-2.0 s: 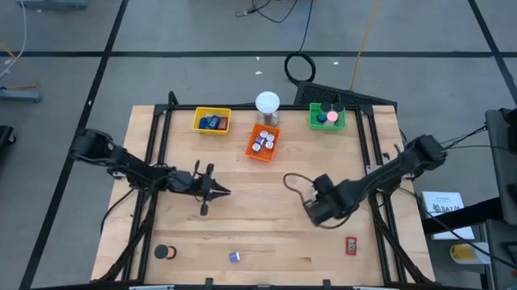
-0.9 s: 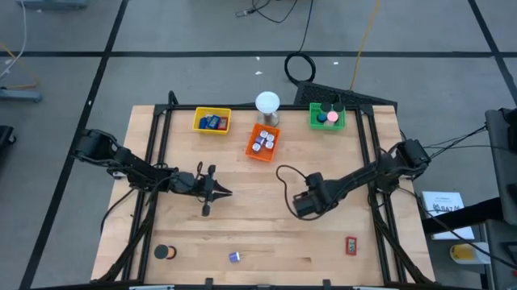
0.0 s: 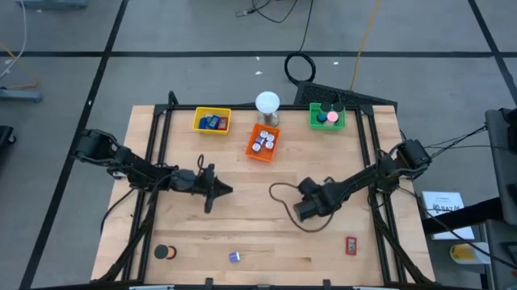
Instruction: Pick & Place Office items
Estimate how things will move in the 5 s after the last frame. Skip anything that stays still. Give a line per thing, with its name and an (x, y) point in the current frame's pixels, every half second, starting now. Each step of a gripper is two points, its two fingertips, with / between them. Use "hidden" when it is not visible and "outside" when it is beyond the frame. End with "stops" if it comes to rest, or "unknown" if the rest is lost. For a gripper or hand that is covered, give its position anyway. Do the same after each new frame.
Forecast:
robot's left gripper: (233, 190)/(233, 192) (233, 190)/(233, 194) (233, 188)/(233, 196) (233, 190)/(232, 198) (233, 188)/(233, 196) (232, 188)/(232, 196) (232, 188)/(232, 196) (246, 195)/(245, 208) (248, 199)/(247, 209) (248, 199)/(247, 205) (239, 194)/(237, 200)
robot's right gripper: (309, 195)/(312, 192) (306, 192)/(309, 188) (308, 187)/(311, 174) (304, 190)/(305, 180) (302, 190)/(304, 183) (286, 201)/(288, 194) (261, 204)/(262, 197) (254, 205)/(255, 198) (248, 206)/(250, 199) (249, 208)/(251, 199) (247, 204)/(247, 189)

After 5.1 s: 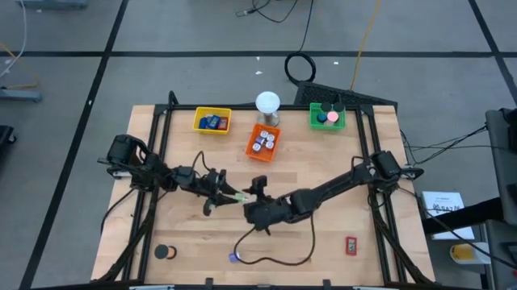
robot's left gripper: (240, 196)/(237, 201) (241, 197)/(238, 203) (241, 196)/(238, 201) (241, 194)/(238, 202) (229, 180)/(227, 190) stops
robot's right gripper: (243, 203)/(243, 189) (240, 200)/(240, 188) (241, 200)/(241, 193) (240, 200)/(240, 193) (253, 171)/(255, 164) (269, 153)/(273, 147) (267, 149)/(270, 144) stops

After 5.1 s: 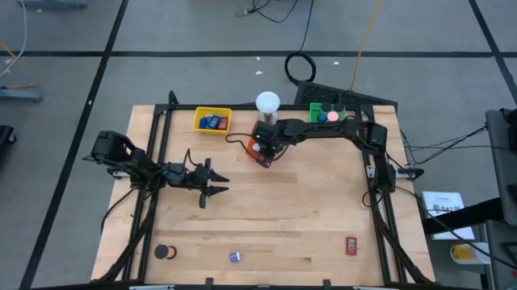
robot's left gripper: (229, 182)/(229, 189) (229, 182)/(229, 189) (229, 182)/(229, 189) (229, 182)/(229, 189) (230, 182)/(229, 189) (230, 182)/(229, 189) (227, 195)/(227, 197) (226, 217)/(226, 217) (213, 230)/(213, 231) (175, 228)/(175, 240) (162, 233)/(165, 253)
robot's right gripper: (265, 152)/(268, 146) (264, 153)/(267, 147) (264, 150)/(268, 143) (261, 154)/(261, 154) (270, 168)/(270, 168) (290, 165)/(290, 165) stops

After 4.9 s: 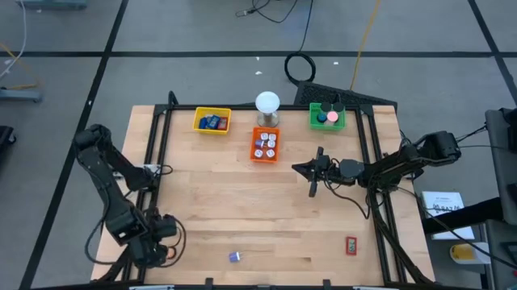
black-capped cylindrical bottle: (166, 252) hidden hidden hidden (189, 241) (219, 216) (254, 192) (276, 188) (283, 187) stops
robot's left gripper: (163, 232)/(166, 252) (160, 234)/(162, 255) (163, 231)/(159, 252) (173, 228)/(163, 245) (183, 229)/(180, 237) (225, 222)/(223, 232) (259, 190)/(258, 200) (281, 178)/(281, 187) (287, 181)/(286, 190) (287, 179)/(286, 193) (283, 180)/(281, 196)

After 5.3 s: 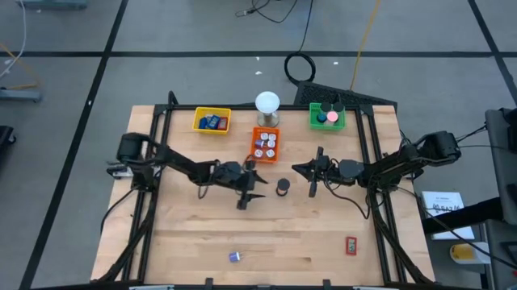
robot's left gripper: (269, 184)/(266, 196) (241, 185)/(240, 189) stops
robot's right gripper: (292, 166)/(292, 166) (292, 166)/(292, 165) (293, 160)/(293, 160) (276, 161)/(276, 161) (282, 168)/(282, 168) (281, 182)/(285, 175) (276, 195)/(283, 179) (276, 191)/(283, 175) (286, 199)/(286, 182) (279, 206)/(277, 192) (278, 202)/(278, 196)

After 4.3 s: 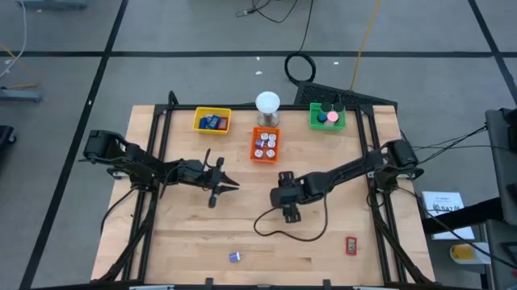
robot's right gripper: (281, 206)/(279, 191) (278, 203)/(277, 194) (276, 196)/(275, 186) (290, 198)/(287, 184) (285, 200)/(282, 188) (271, 196)/(272, 185) (268, 185)/(272, 175) (252, 187)/(254, 176) (254, 188)/(258, 174) (265, 181)/(273, 166) (255, 188)/(260, 171)

